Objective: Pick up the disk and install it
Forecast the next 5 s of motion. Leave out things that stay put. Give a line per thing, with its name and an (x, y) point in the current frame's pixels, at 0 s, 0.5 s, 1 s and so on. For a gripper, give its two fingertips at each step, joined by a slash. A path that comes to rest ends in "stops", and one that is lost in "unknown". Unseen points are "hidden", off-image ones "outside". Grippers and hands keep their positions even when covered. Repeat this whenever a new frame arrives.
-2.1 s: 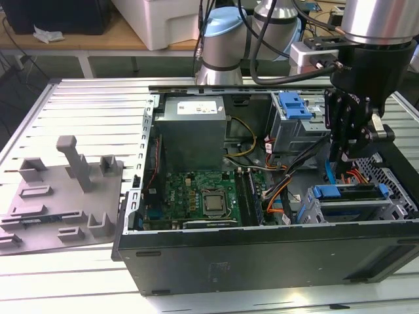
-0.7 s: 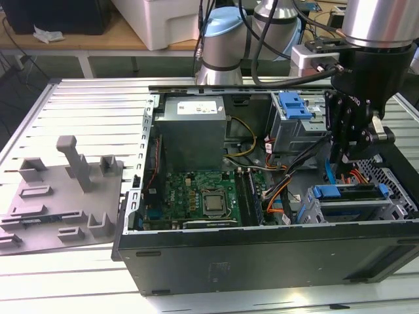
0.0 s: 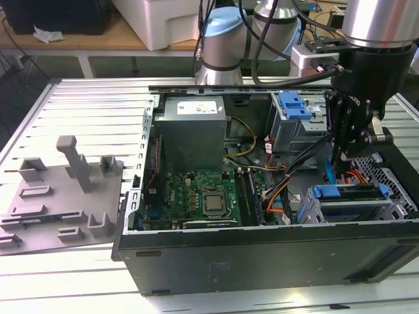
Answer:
gripper: (337, 163)/(342, 170) (338, 165)/(340, 168) (338, 165)/(340, 168) (339, 166)/(341, 168) (346, 167)/(348, 170) (347, 166)/(349, 169) (344, 166)/(346, 169) (346, 166)/(348, 169) (348, 167)/(350, 170) (350, 169)/(352, 172) (351, 170)/(353, 173)

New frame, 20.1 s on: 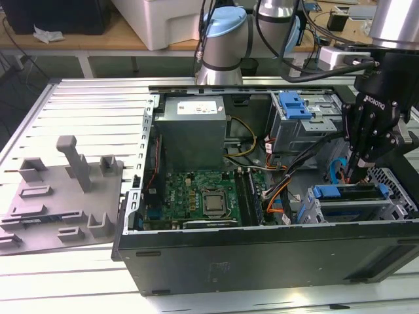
gripper: (354, 175)/(356, 177) (353, 174)/(356, 178) (351, 172)/(356, 177) (349, 167)/(353, 173) (348, 165)/(352, 171) (348, 163)/(352, 169) (348, 164)/(352, 170) (349, 165)/(351, 168) (350, 166)/(351, 169) (349, 169)/(351, 172) (351, 173)/(353, 176)

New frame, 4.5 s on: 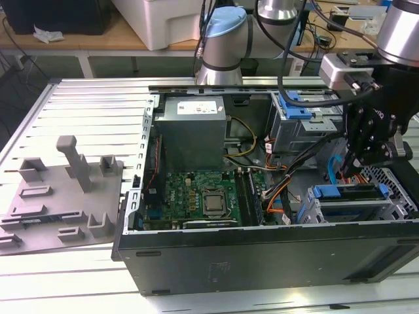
gripper: (349, 169)/(351, 172) (351, 173)/(353, 176) (352, 175)/(354, 178) (353, 175)/(354, 178) (353, 175)/(355, 178) (354, 176)/(356, 179) (356, 178)/(358, 181) stops

